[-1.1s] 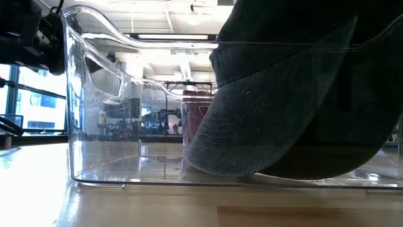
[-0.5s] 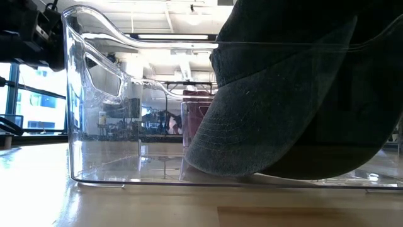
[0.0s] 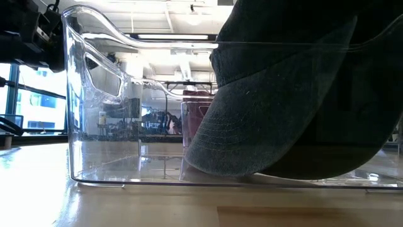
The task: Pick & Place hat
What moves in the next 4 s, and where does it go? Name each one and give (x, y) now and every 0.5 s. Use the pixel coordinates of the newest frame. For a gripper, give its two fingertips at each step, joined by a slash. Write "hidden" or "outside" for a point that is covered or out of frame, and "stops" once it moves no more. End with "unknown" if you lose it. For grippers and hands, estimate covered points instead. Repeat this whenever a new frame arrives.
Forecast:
robot's right gripper: (304, 70)/(304, 70) (316, 58)/(316, 58) stops

